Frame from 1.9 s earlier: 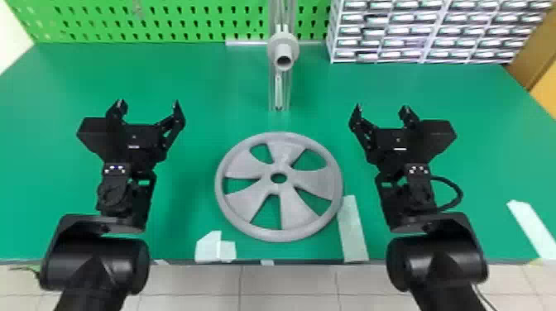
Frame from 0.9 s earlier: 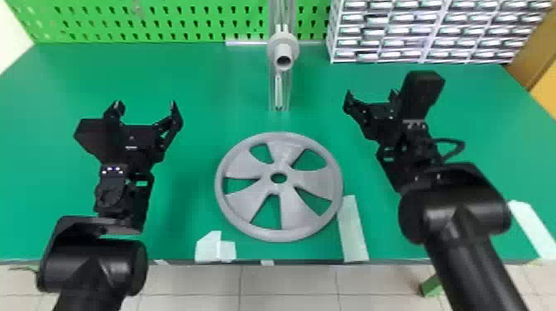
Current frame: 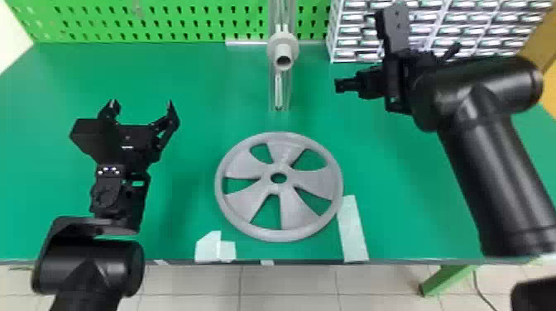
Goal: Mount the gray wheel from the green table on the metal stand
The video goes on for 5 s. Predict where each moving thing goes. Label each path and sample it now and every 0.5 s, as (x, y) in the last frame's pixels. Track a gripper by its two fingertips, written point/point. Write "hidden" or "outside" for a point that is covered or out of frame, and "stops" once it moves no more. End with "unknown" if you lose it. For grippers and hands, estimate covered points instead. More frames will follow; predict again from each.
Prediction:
robot's left gripper: (117, 96)/(168, 98) (114, 92)/(167, 95) (118, 88)/(171, 92) (123, 85)/(176, 90) (124, 83)/(177, 88) (126, 82)/(179, 88) (127, 80)/(180, 86) stops
robot's right gripper: (338, 79)/(372, 69) (333, 86)/(364, 74) (329, 105)/(356, 89) (324, 116)/(349, 98) (318, 132)/(342, 112) (317, 142)/(340, 122) (313, 146)/(336, 127) (311, 150)/(334, 130) (312, 154)/(335, 134) stops

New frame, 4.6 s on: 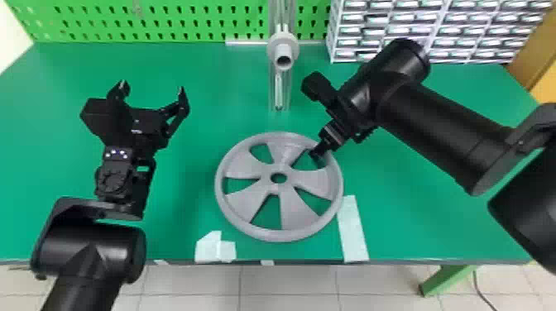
gray spoked wheel: (279, 186) (279, 186) (279, 186) (279, 186) (281, 184) (282, 183) (282, 183) (286, 182) (284, 181) (271, 180) (265, 165)
robot's left gripper: (127, 77)/(180, 83) (127, 76)/(180, 82) (127, 76)/(180, 82) (126, 77)/(179, 83) (126, 77)/(179, 83) (126, 76)/(179, 82) (126, 75)/(179, 80) (126, 75)/(179, 81) (126, 76)/(179, 82) (116, 78)/(170, 83) (111, 78)/(165, 82)
robot's right gripper: (313, 156)/(337, 137) (313, 156)/(336, 138) (316, 155)/(332, 141) (318, 152)/(330, 142) (320, 150)/(330, 142) (320, 150)/(329, 143) (321, 153)/(327, 149) (322, 150)/(326, 148) (321, 149)/(324, 146) (309, 145)/(312, 142) (306, 135)/(309, 133)

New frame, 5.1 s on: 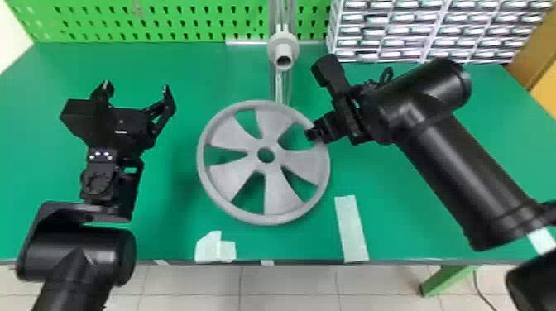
gray spoked wheel: (263, 162) (266, 151) (258, 141) (266, 137) (275, 134) (277, 120) (283, 105) (282, 94) (275, 85) (270, 78) (268, 74)
robot's left gripper: (110, 77)/(164, 82) (99, 80)/(157, 82) (96, 95)/(157, 93) (89, 95)/(153, 92) (89, 97)/(153, 93) (98, 100)/(161, 96) (102, 104)/(164, 100) (106, 107)/(167, 104) (117, 106)/(177, 108) (138, 110)/(192, 113) (159, 111)/(208, 115)
robot's right gripper: (307, 132)/(311, 130) (313, 126)/(317, 125) (307, 117)/(311, 115) (319, 124)/(323, 123) (333, 114)/(338, 112) (339, 97)/(344, 95) (350, 81)/(356, 79) (356, 76)/(361, 75) (349, 66)/(355, 65) stops

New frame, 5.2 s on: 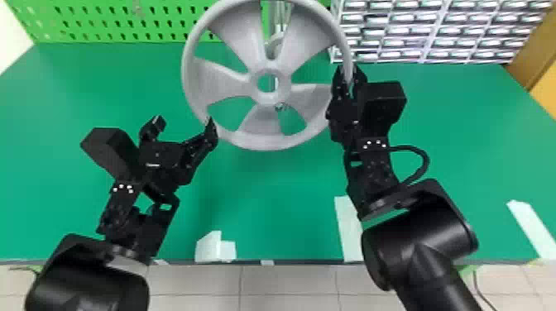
gray spoked wheel: (267, 73) (263, 71) (260, 69) (258, 68) (256, 66) (255, 64) (257, 65) (258, 66) (258, 66) (262, 65) (267, 63)
robot's left gripper: (165, 114)/(211, 117) (176, 120)/(219, 120) (184, 118)/(224, 115) (185, 113)/(222, 106) (184, 113)/(219, 105) (191, 105)/(219, 97) (186, 98)/(215, 90) (192, 94)/(210, 89) (205, 88)/(220, 85) (209, 84)/(220, 82) (210, 82)/(219, 80)

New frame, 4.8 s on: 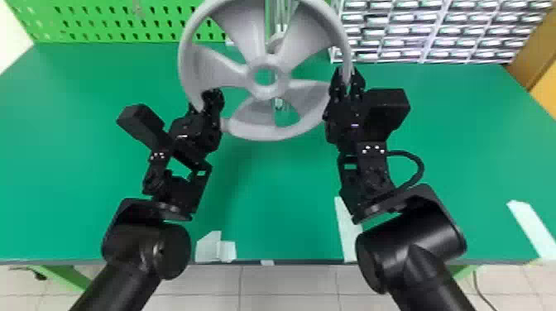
gray spoked wheel: (265, 64) (270, 61) (275, 58) (279, 55) (282, 54) (283, 54) (283, 54) (282, 51) (281, 50) (284, 53) (285, 55)
robot's left gripper: (209, 84)/(218, 82) (212, 74)/(221, 73) (221, 65)/(230, 64) (229, 66)/(238, 65) (232, 63)/(241, 62) (232, 61)/(241, 60) (231, 63)/(240, 62) (229, 58)/(239, 58) (227, 57)/(237, 56) (230, 62)/(240, 62) (231, 65)/(241, 65)
robot's right gripper: (345, 62)/(352, 62) (348, 60)/(354, 60) (352, 55)/(359, 55) (356, 54)/(363, 54) (359, 53)/(366, 53) (360, 51)/(367, 52) (359, 52)/(366, 52) (360, 50)/(366, 50) (359, 47)/(365, 47) (360, 51)/(366, 51) (360, 57)/(366, 57)

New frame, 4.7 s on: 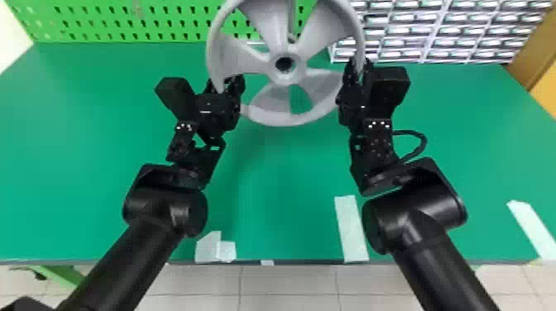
robot's left gripper: (231, 64)/(241, 64) (229, 64)/(239, 65) (227, 64)/(237, 64) (224, 59)/(235, 60) (224, 60)/(236, 61) (220, 64)/(232, 65) (216, 61)/(228, 62) (217, 59)/(229, 60) (218, 56)/(230, 57) (216, 54)/(228, 55) (212, 60)/(224, 61)

